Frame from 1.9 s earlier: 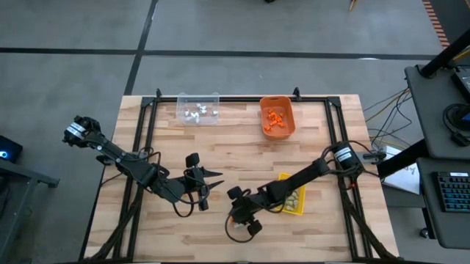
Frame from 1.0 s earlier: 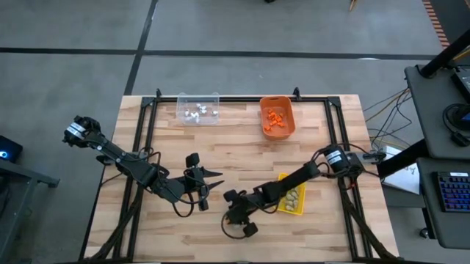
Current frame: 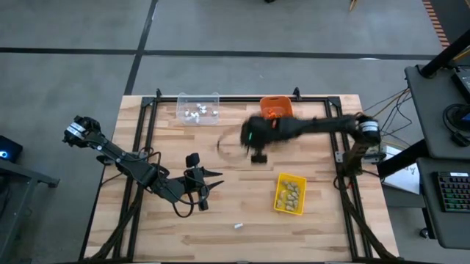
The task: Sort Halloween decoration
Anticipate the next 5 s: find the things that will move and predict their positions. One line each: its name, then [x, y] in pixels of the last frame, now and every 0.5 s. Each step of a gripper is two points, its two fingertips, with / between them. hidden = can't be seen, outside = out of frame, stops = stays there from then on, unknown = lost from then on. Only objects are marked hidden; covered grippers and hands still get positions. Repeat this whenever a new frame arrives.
small white decoration: [239, 225] [239, 225] [239, 225] [239, 225] [239, 225] [239, 225] [239, 225] [239, 225] [239, 225] [240, 223] [238, 213]
robot's left gripper: [223, 175]/[224, 180] [223, 175]/[224, 180] [223, 175]/[224, 180] [222, 175]/[224, 180] [221, 180]/[222, 185] [230, 196]/[231, 201] [235, 213]/[235, 219] [241, 218]/[240, 229] [239, 219]/[239, 228] [239, 222]/[239, 225] [240, 219]/[240, 219]
robot's right gripper: [248, 147]/[248, 146] [277, 109]/[278, 108] [277, 108]/[280, 105] [274, 107]/[278, 104] [258, 134]/[260, 130] [266, 184]/[266, 180] [269, 200]/[268, 196] stops

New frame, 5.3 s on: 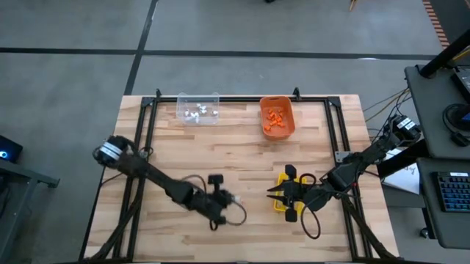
small white decoration: [236, 198] hidden hidden hidden [203, 118] stops
robot's left gripper: [236, 200]/[236, 200] [207, 126]/[207, 126] [193, 102]/[193, 102] [197, 108]/[200, 111] [207, 142]/[208, 145] [188, 143]/[188, 145] [180, 144]/[180, 146] [185, 151]/[185, 153] [187, 146]/[187, 148] stops
robot's right gripper: [267, 196]/[267, 192] [267, 193]/[267, 190] [265, 189]/[266, 185] [266, 188]/[267, 185] [267, 173]/[268, 171] [280, 159]/[280, 157] [292, 155]/[292, 153] [297, 153]/[297, 151] stops

